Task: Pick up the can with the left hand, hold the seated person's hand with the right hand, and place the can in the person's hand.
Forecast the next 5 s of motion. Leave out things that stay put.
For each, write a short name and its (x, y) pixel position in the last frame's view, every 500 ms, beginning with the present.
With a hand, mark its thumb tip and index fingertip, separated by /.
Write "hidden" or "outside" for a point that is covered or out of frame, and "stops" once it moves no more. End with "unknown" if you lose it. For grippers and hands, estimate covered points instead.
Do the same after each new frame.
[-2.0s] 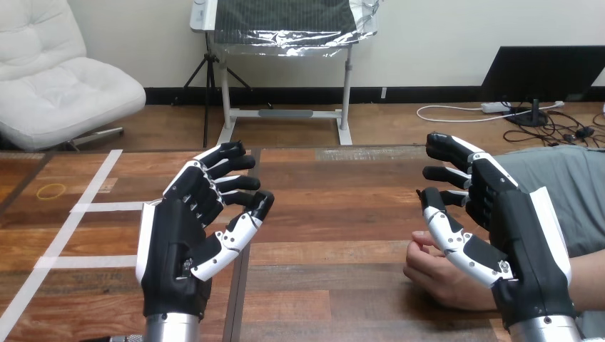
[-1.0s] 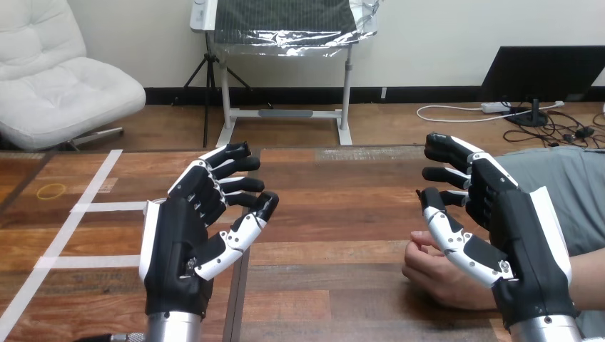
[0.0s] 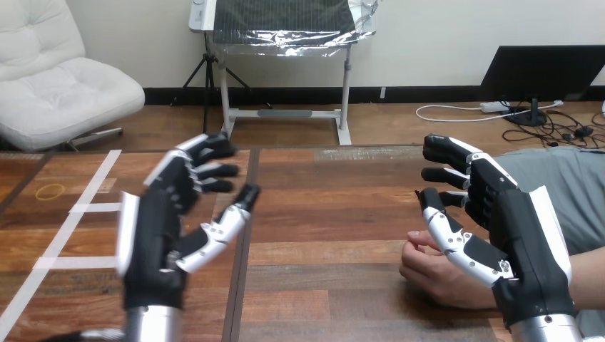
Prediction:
left robot hand: (254, 187)/(228, 141) (210, 179)/(178, 122) (167, 180)/(138, 118) (164, 181)/(132, 117) (172, 193)/(143, 128) (186, 200)/(161, 137) (197, 200)/(175, 138) (202, 190)/(181, 127) (208, 188)/(188, 126) (211, 189)/(192, 127) (209, 197)/(189, 136)
right robot hand: (423, 191)/(424, 142) (423, 192)/(423, 143) (423, 190)/(425, 142) (423, 187)/(424, 138) (424, 186)/(423, 138) (422, 187)/(420, 141) (421, 188)/(419, 143) (420, 190)/(418, 144) (418, 194)/(416, 149) (415, 198)/(413, 152) (413, 200)/(409, 155)

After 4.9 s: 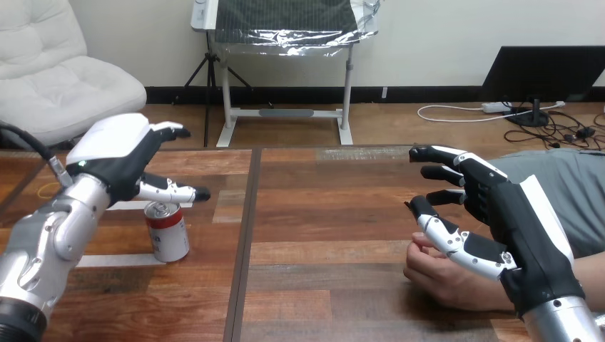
left robot hand: (210, 195)/(190, 134) (206, 204)/(186, 145) (201, 210)/(181, 152) (200, 213)/(179, 155) (198, 223)/(174, 166) (203, 236)/(178, 178) (209, 240)/(183, 182) (216, 239)/(189, 181) (223, 237)/(196, 180) (220, 240)/(196, 183) (218, 243)/(196, 187)
right robot hand: (413, 200)/(409, 154) (412, 201)/(407, 157) (410, 203)/(406, 159) (410, 205)/(406, 162) (410, 206)/(405, 162) (408, 211)/(402, 167) (406, 213)/(400, 170) (405, 214)/(398, 172) stops

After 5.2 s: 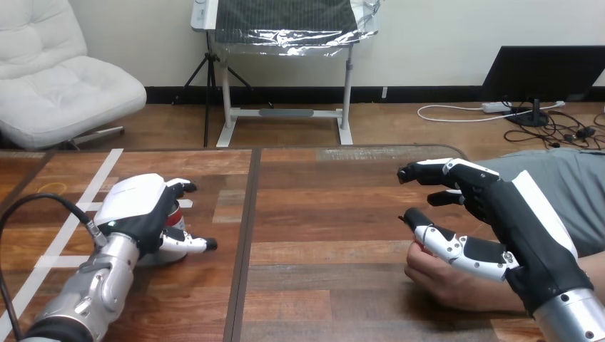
red and white can: (167, 231) (168, 227) (166, 224) (166, 224) (168, 226) (171, 228) (177, 228) (180, 227) (184, 221) (190, 212) (199, 199)
left robot hand: (216, 244)/(197, 188) (196, 248)/(186, 194) (183, 250)/(175, 196) (181, 249)/(169, 196) (183, 248)/(168, 196) (185, 248)/(168, 196) (191, 247)/(173, 196) (194, 247)/(175, 196) (199, 241)/(179, 192) (206, 232)/(185, 184) (215, 221)/(195, 172)

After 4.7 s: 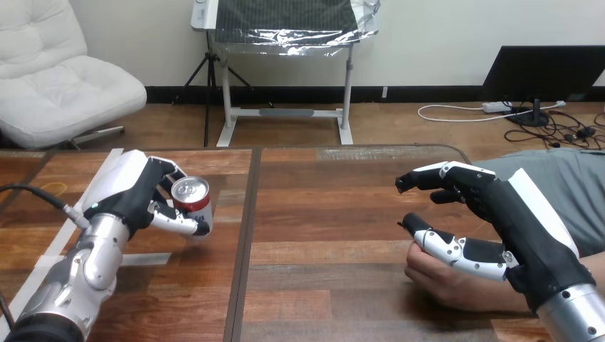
red and white can: (193, 208) (203, 194) (249, 171) (276, 160) (298, 143) (314, 130) (311, 132) stops
left robot hand: (209, 229)/(188, 180) (219, 215)/(199, 166) (266, 196)/(246, 142) (293, 185)/(274, 128) (316, 170)/(296, 112) (334, 158)/(312, 98) (331, 159)/(309, 100) stops
right robot hand: (405, 218)/(396, 183) (405, 219)/(397, 181) (408, 242)/(411, 175) (436, 270)/(431, 186) (483, 279)/(470, 189) (526, 289)/(506, 198) (547, 310)/(520, 225) (551, 326)/(518, 244) (552, 329)/(519, 250) (553, 331)/(519, 255) (552, 333)/(519, 260)

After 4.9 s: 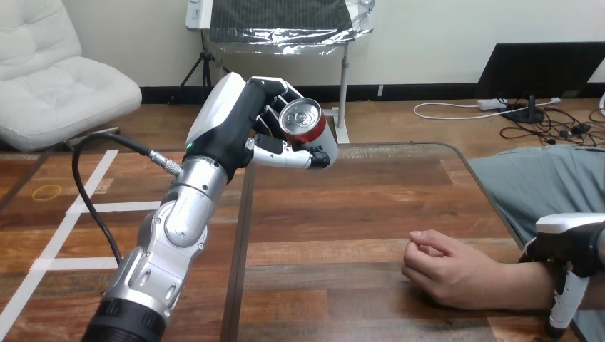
red and white can: (308, 133) (308, 133) (308, 133) (308, 133) (307, 133) (305, 132) (304, 131) (304, 132) (306, 133) (317, 135) (331, 140)
left robot hand: (328, 161)/(306, 101) (328, 161)/(306, 101) (328, 161)/(306, 101) (327, 160)/(306, 101) (327, 160)/(305, 101) (325, 159)/(302, 99) (325, 158)/(302, 99) (325, 158)/(302, 99) (327, 159)/(303, 101) (337, 162)/(313, 103) (351, 166)/(327, 108)
right robot hand: (553, 333)/(520, 260) (546, 329)/(518, 260) (540, 324)/(515, 261) (537, 329)/(515, 262) (535, 333)/(514, 263) (533, 333)/(514, 263) (533, 333)/(514, 264) (531, 331)/(514, 264) (529, 326)/(516, 259) (530, 320)/(518, 254) (530, 313)/(520, 246)
person's hand: (410, 234)/(419, 249) (410, 235)/(419, 249) (410, 235)/(419, 249) (410, 235)/(418, 249) (411, 234)/(417, 248) (415, 228)/(412, 243) (421, 222)/(400, 241) (425, 219)/(390, 243) (426, 215)/(389, 241) (427, 210)/(384, 242) (430, 200)/(379, 237)

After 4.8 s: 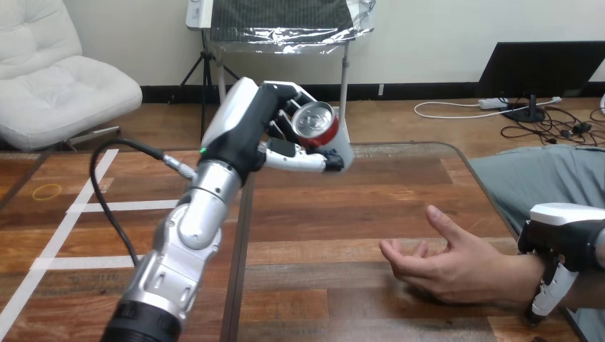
red and white can: (323, 137) (344, 145) (364, 152) (380, 159) (389, 165) (397, 161) (395, 148) (395, 140) (399, 140) stops
left robot hand: (343, 163)/(319, 105) (363, 171)/(339, 112) (382, 179)/(360, 119) (398, 186)/(377, 126) (407, 192)/(388, 132) (415, 188)/(397, 129) (416, 176)/(398, 116) (416, 168)/(397, 108) (420, 168)/(401, 108) (422, 168)/(403, 108) (423, 169)/(406, 108)
right robot hand: (530, 316)/(520, 250) (529, 307)/(519, 240) (527, 298)/(518, 230) (523, 288)/(514, 218) (517, 276)/(508, 203) (511, 267)/(500, 192) (504, 259)/(492, 183) (502, 254)/(490, 179) (504, 255)/(491, 179) (508, 255)/(492, 177) (513, 253)/(491, 175)
person's hand: (428, 207)/(381, 242) (434, 190)/(376, 230) (439, 173)/(371, 217) (440, 157)/(368, 206) (434, 142)/(368, 197) (427, 130)/(371, 187) (422, 117)/(370, 174) (420, 110)/(370, 165) (424, 109)/(372, 164) (428, 109)/(375, 165) (430, 109)/(377, 165)

